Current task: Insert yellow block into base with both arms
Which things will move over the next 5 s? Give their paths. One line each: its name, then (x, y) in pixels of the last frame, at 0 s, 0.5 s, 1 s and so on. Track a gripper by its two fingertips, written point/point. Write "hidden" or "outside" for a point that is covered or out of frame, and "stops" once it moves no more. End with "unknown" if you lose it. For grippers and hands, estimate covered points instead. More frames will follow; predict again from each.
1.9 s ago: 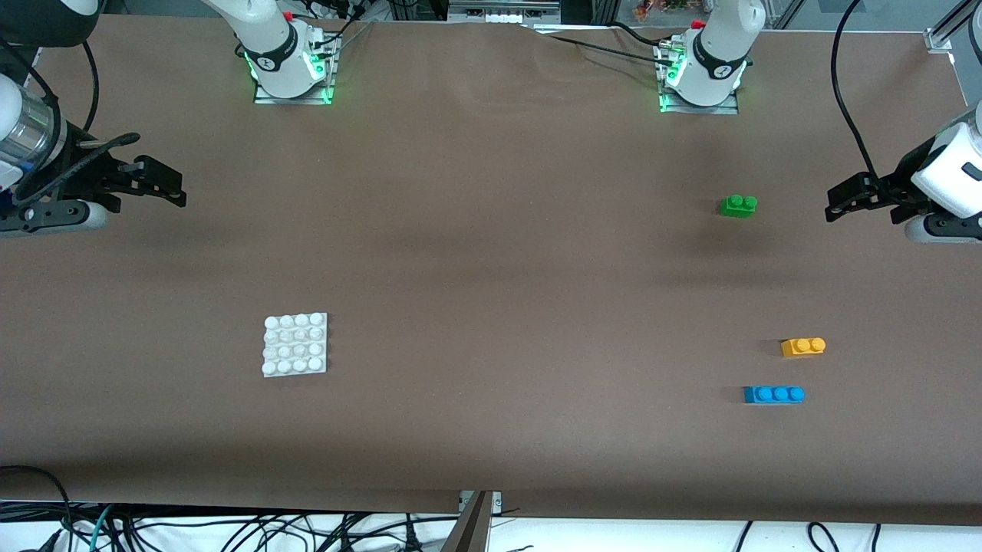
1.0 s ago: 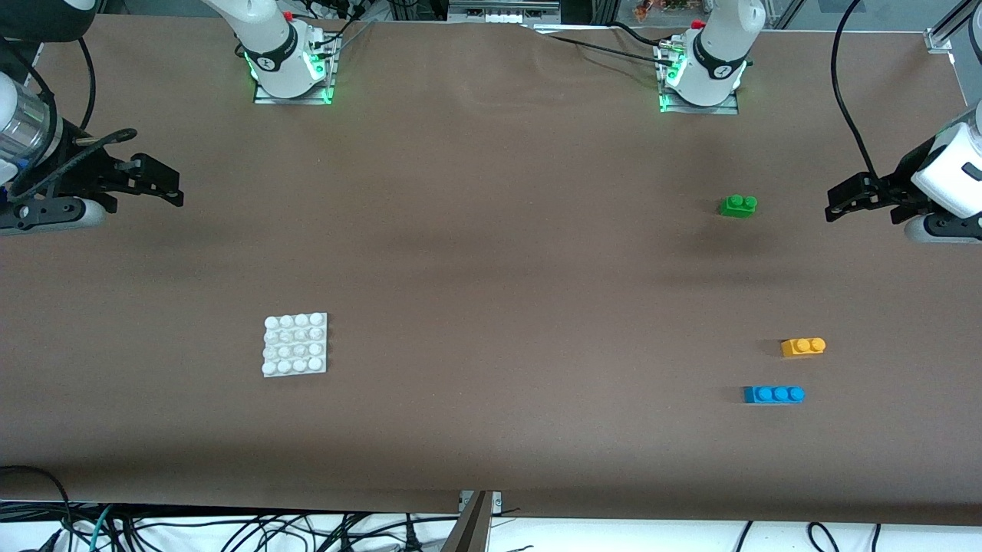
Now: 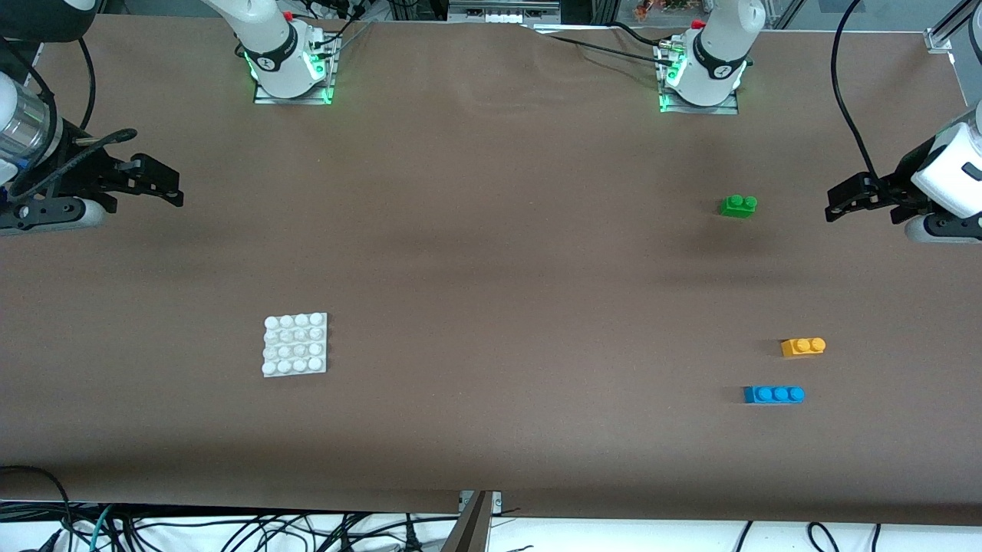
robot's right gripper: (118, 206)/(178, 201) (118, 206)/(178, 201) (118, 207)/(178, 201) (119, 208)/(179, 202) (119, 208)/(179, 202) (132, 230)/(190, 224) (185, 304)/(235, 300) (208, 337)/(254, 335) (230, 339)/(271, 340) (244, 344)/(284, 345) (248, 346)/(288, 347)

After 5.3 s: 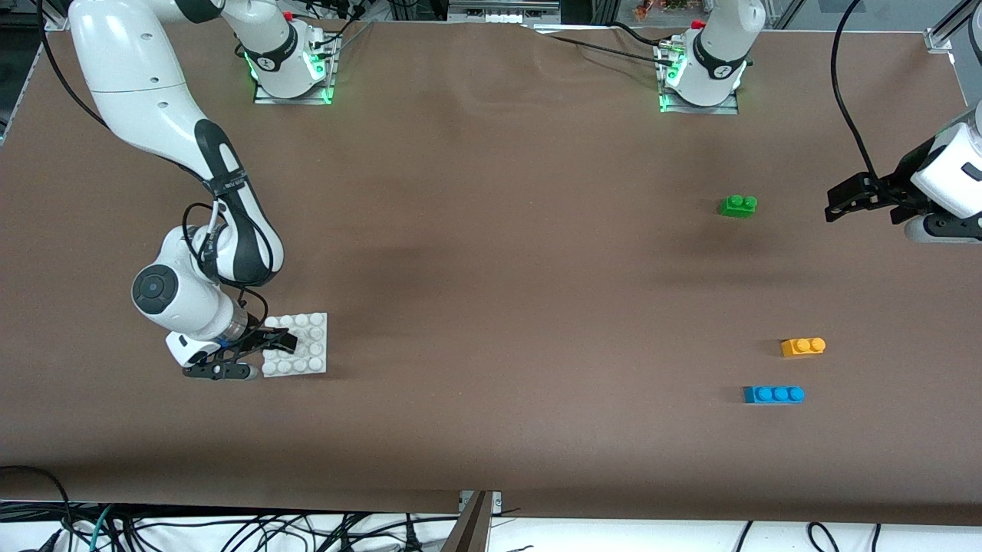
white studded base: (295, 345) (295, 345) (296, 345) (309, 346) (344, 343) (393, 333) (443, 317) (484, 305) (523, 294) (551, 280) (552, 279)
robot's right gripper: (250, 347)/(289, 349) (256, 347)/(291, 349) (265, 348)/(294, 350) (276, 351)/(305, 352) (312, 346)/(340, 349) (361, 335)/(389, 339) (413, 317)/(441, 320) (457, 304)/(485, 308) (495, 294)/(523, 298) (523, 278)/(551, 279) (519, 286)/(550, 287)

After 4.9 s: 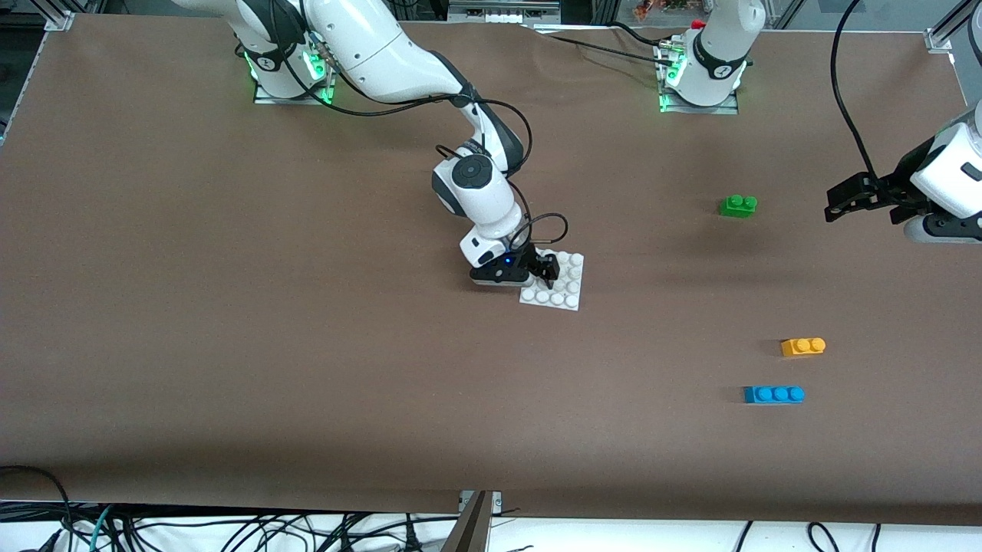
yellow block: (802, 347) (802, 347) (802, 347) (802, 347) (802, 347) (802, 347) (802, 347) (802, 347) hidden (717, 322) hidden
robot's left gripper: (825, 214)/(885, 215) (825, 214)/(885, 215) (821, 241)/(877, 242) (828, 320)/(879, 323) (799, 354)/(844, 355) (786, 354)/(828, 355) (782, 352)/(815, 352) (786, 354)/(815, 354) (778, 342)/(810, 344) (678, 319)/(711, 326) (570, 278)/(601, 285)
robot's right gripper: (519, 283)/(549, 285) (486, 303)/(523, 307) (315, 287)/(365, 292) (204, 221)/(259, 224) (160, 202)/(218, 201) (123, 174)/(186, 173) (130, 183)/(192, 181) stops

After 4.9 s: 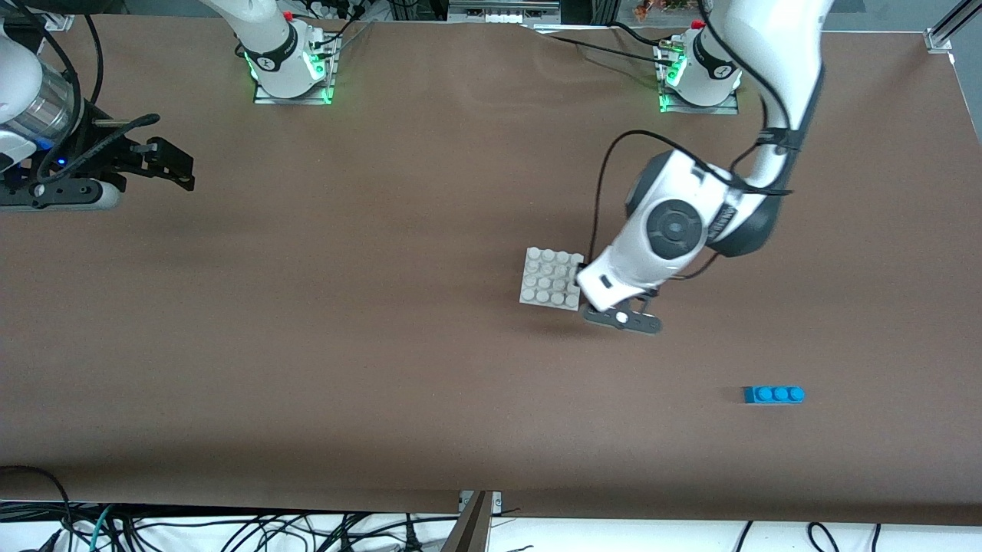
robot's left gripper: (584, 286)/(615, 292) (550, 272)/(578, 280) (536, 266)/(563, 273) (537, 269)/(565, 275) (537, 270)/(565, 275) (537, 270)/(565, 276) (533, 263)/(573, 268) (558, 239)/(605, 244) (665, 226)/(721, 224) (781, 233)/(840, 231) (789, 219)/(846, 217)

